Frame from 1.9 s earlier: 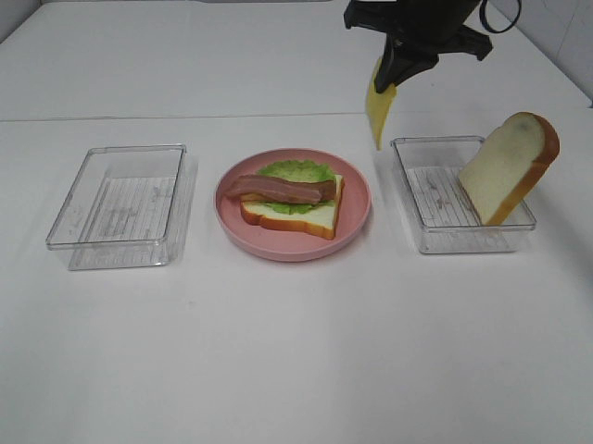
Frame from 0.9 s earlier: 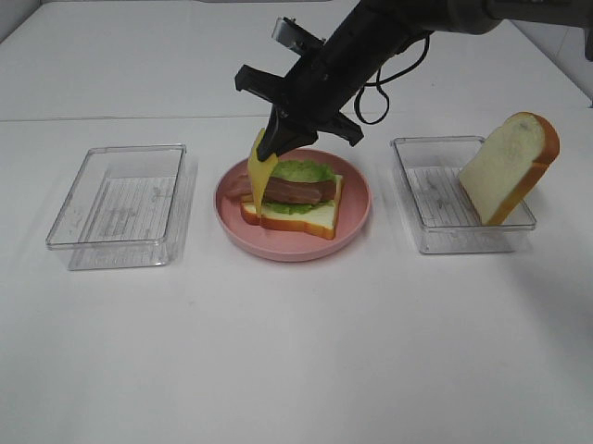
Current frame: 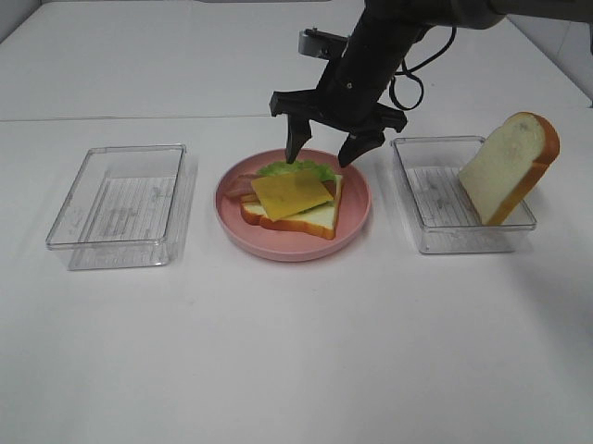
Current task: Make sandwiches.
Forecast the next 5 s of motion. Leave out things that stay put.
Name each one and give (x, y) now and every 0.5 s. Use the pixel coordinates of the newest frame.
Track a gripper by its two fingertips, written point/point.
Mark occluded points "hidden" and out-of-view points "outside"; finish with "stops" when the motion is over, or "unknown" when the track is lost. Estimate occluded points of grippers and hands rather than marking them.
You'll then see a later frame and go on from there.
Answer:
white bread slice: (509, 168) (509, 168) (509, 168) (509, 168) (509, 168) (502, 159) (479, 114) (367, 112) (273, 148) (275, 168) (283, 178)
black robot gripper: (290, 163)/(343, 166) (352, 95)/(411, 103) (485, 84)/(552, 93) (517, 116)/(584, 125) (505, 141)/(568, 148) (512, 140)/(539, 134) (490, 94)/(517, 90) (383, 93)/(407, 98) (290, 130)/(312, 141) (292, 151)/(314, 162) (296, 155)/(340, 185)

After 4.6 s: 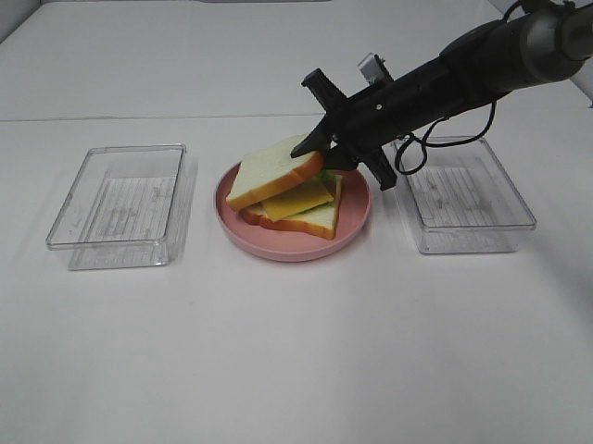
white bread slice: (275, 172) (284, 179) stops
black robot gripper: (292, 155)/(314, 166) (301, 154)/(350, 185) (374, 147)/(438, 154) (457, 162)/(536, 160) outside outside outside outside outside outside outside

